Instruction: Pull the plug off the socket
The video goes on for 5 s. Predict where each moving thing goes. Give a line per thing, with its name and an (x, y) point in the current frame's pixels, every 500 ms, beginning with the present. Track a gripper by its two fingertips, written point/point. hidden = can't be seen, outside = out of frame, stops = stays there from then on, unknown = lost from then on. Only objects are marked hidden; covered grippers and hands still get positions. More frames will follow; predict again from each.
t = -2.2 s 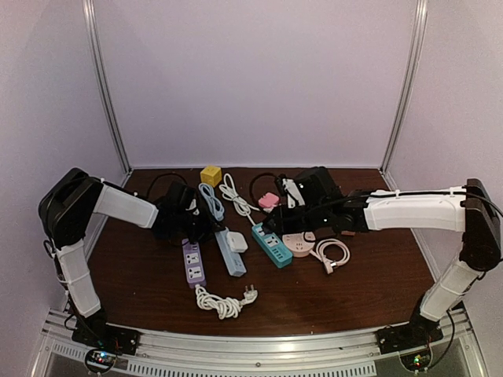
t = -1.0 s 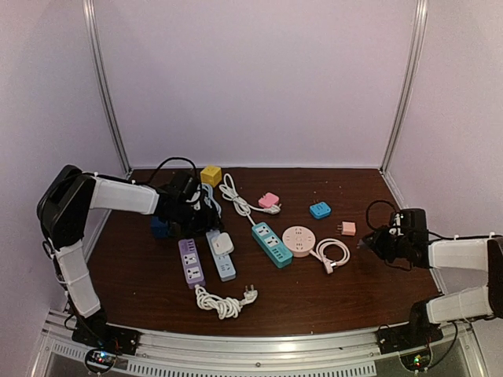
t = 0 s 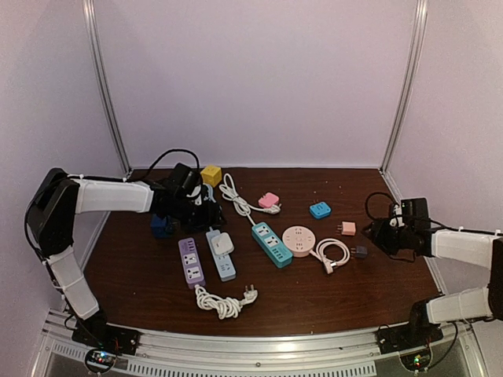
light blue power strip: (221, 254) (221, 254) (221, 254) (221, 254) (221, 254) (223, 257) (228, 259) stops
robot's left gripper: (208, 229)/(226, 223) (199, 236)/(217, 231) (192, 234)/(203, 230) (190, 233)/(200, 229) (192, 232)/(202, 227) (200, 231)/(209, 226) (215, 235)/(215, 235) (219, 239)/(219, 239) stops
robot's right gripper: (361, 231)/(372, 240) (305, 228)/(318, 232) (241, 237)/(254, 239) (223, 246)/(237, 248) (220, 245)/(228, 247) (222, 245)/(226, 246) (228, 248)/(232, 249) (229, 248)/(232, 249) (230, 247)/(233, 248) stops

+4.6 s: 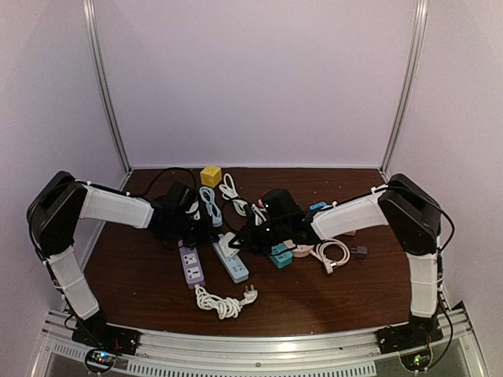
white plug adapter: (229, 245) (229, 246) (228, 245) (228, 245) (229, 245) (229, 245) (229, 244) (230, 236) (245, 224) (304, 207) (339, 204)
robot's left gripper: (217, 241)/(217, 241) (217, 242)/(217, 242) (217, 242)/(217, 242) (217, 242)/(217, 242) (217, 242)/(217, 242) (217, 242)/(217, 242) (218, 242)/(218, 242) (219, 242)/(219, 242) (220, 241)/(220, 241) (220, 217)/(220, 217) (216, 206)/(216, 206)
robot's right gripper: (231, 244)/(234, 246) (231, 244)/(234, 246) (229, 243)/(232, 246) (230, 243)/(233, 246) (231, 242)/(233, 246) (231, 242)/(234, 246) (232, 243)/(234, 246) (231, 236)/(234, 238) (244, 225)/(247, 227) (303, 208)/(306, 210) (341, 200)/(343, 203)

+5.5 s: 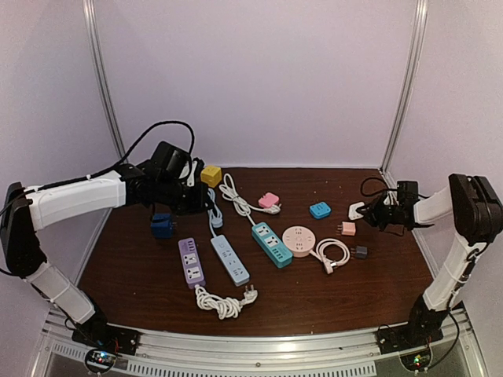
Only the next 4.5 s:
white plug adapter: (357, 210) (366, 218) (372, 225) stops
robot's left gripper: (213, 206)/(213, 206) (213, 206)/(213, 206) (213, 206)/(213, 206) (213, 206)/(213, 206) (191, 199)/(201, 198) (143, 194)/(172, 191) (119, 207)/(148, 206) (104, 207)/(131, 204) (103, 212)/(129, 210) (112, 205)/(139, 207)
robot's right gripper: (358, 209)/(359, 213) (371, 219)/(373, 223) (375, 218)/(379, 227) (380, 215)/(391, 229) (368, 198)/(389, 212) (378, 181)/(404, 189) (395, 192)/(421, 202) (386, 208)/(412, 213) (383, 200)/(410, 202) (382, 201)/(409, 203)

